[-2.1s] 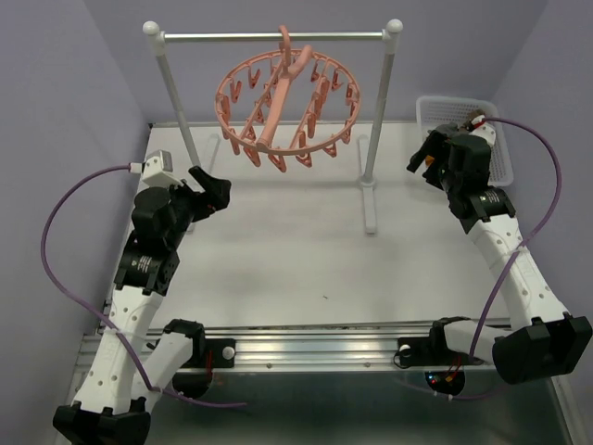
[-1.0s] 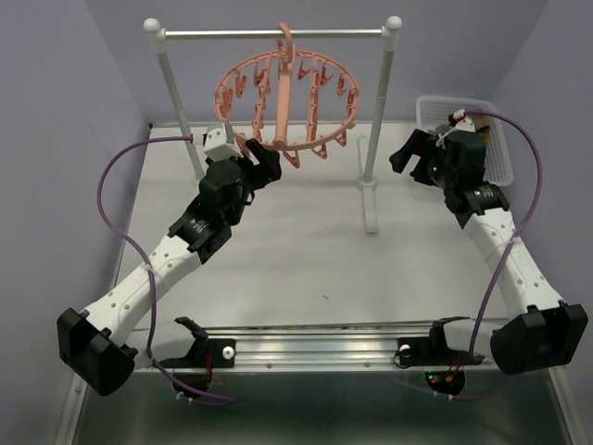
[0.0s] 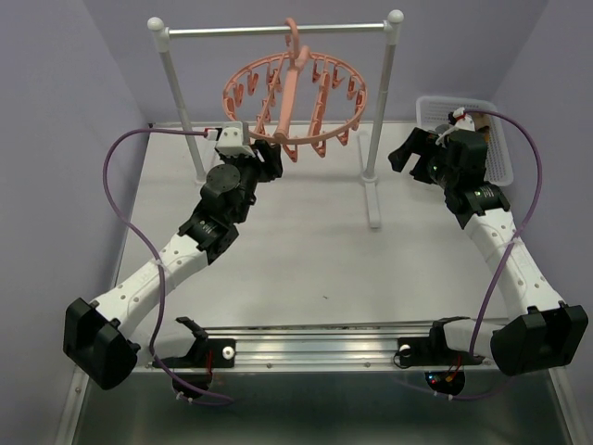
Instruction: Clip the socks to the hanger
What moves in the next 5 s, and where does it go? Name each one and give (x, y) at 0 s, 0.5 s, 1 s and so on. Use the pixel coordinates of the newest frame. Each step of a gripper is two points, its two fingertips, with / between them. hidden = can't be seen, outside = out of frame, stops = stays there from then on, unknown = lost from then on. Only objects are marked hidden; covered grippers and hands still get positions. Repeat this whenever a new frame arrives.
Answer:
robot's left gripper: (255, 144)/(278, 144) (258, 142)/(278, 142) (262, 138)/(276, 139) (259, 140)/(283, 141) (251, 149)/(277, 156) (252, 154)/(275, 166) (271, 159)/(288, 170) (281, 156)/(298, 167) (272, 144)/(290, 152) (269, 143)/(287, 150) (264, 139)/(279, 148)
robot's right gripper: (389, 155)/(417, 164) (389, 155)/(416, 163) (389, 155)/(416, 163) (389, 155)/(416, 163) (389, 157)/(417, 163) (386, 159)/(415, 163) (379, 161)/(406, 164) (356, 155)/(383, 155) (355, 146)/(383, 146) stops

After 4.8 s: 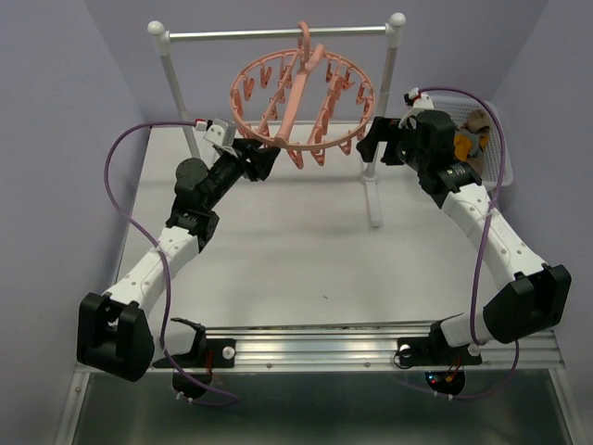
robot's left gripper: (263, 139)/(280, 147) (266, 141)/(280, 151) (267, 142)/(280, 151) (271, 143)/(283, 152) (272, 141)/(281, 149) (274, 140)/(280, 145) (275, 141)/(283, 144) (275, 144)/(283, 146) (282, 148)/(291, 149) stops
robot's right gripper: (356, 145)/(385, 145) (356, 144)/(385, 144) (357, 144)/(385, 143) (357, 144)/(385, 143) (358, 143)/(387, 142) (358, 143)/(387, 142) (375, 143)/(406, 149) (418, 152)/(449, 168) (441, 133)/(466, 149) (439, 147)/(453, 160) (434, 148)/(446, 160)

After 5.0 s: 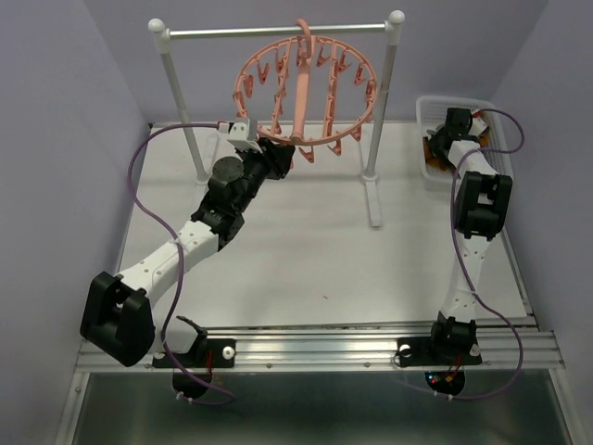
mustard sock with striped cuff: (441, 155) (440, 153) (444, 147) (448, 145) (447, 151) (446, 158) (446, 162) (446, 161) (447, 153) (379, 173) (335, 202)
robot's right gripper: (435, 148)/(446, 160) (435, 148)/(436, 149) (447, 142)/(447, 142) (457, 146)/(460, 147) (442, 166)/(447, 167) (438, 160)/(444, 162) (430, 157)/(442, 160) (432, 159)/(432, 159) (452, 128)/(452, 128) (377, 148)/(377, 148) (323, 183)/(323, 183)

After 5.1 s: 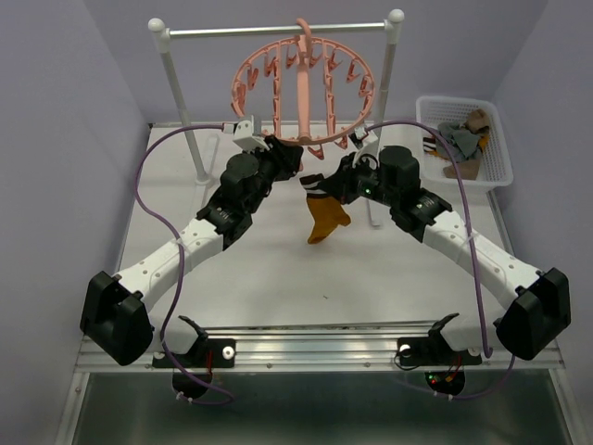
mustard sock with striped cuff: (323, 210) (322, 207) (319, 204) (317, 199) (313, 199) (310, 202) (310, 200) (310, 208) (310, 211) (312, 208) (311, 204)
robot's right gripper: (318, 184)/(318, 184) (314, 181)/(314, 181) (313, 178)/(313, 178) (312, 169)/(312, 169) (303, 173)/(303, 173) (301, 166)/(301, 166) (301, 168)/(301, 168) (300, 182)/(300, 182) (300, 186)/(300, 186) (302, 182)/(302, 182) (301, 176)/(301, 176)

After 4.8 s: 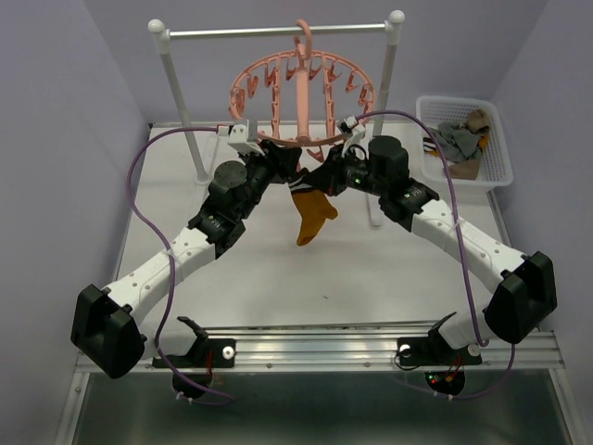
mustard sock with striped cuff: (311, 206) (311, 201) (312, 200) (287, 195) (279, 194) (277, 189) (270, 180) hidden (257, 164) (252, 159) (252, 148)
robot's left gripper: (291, 148)/(300, 148) (292, 148)/(301, 149) (283, 150)/(310, 152) (279, 148)/(308, 150) (264, 149)/(294, 148) (279, 171)/(307, 176) (278, 178)/(308, 186) (284, 166)/(316, 171) (263, 162)/(296, 163) (246, 170)/(278, 171) (247, 166)/(274, 175)
robot's right gripper: (301, 179)/(301, 179) (301, 174)/(301, 174) (301, 172)/(301, 172) (295, 174)/(309, 166) (312, 171)/(337, 163) (354, 156)/(388, 155) (370, 133)/(405, 132) (368, 136)/(404, 128) (356, 152)/(384, 124) (335, 152)/(342, 121) (331, 143)/(332, 133)

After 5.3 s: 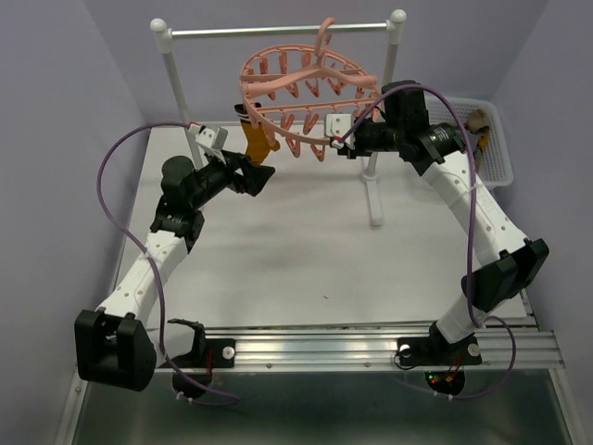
robot's left gripper: (252, 157)/(275, 169) (260, 145)/(280, 158) (261, 131)/(279, 140) (264, 128)/(281, 136) (270, 125)/(283, 134) (273, 125)/(282, 132) (275, 125)/(282, 130) (273, 126)/(280, 130) (270, 129)/(285, 138) (272, 132)/(288, 145) (270, 130)/(285, 146)

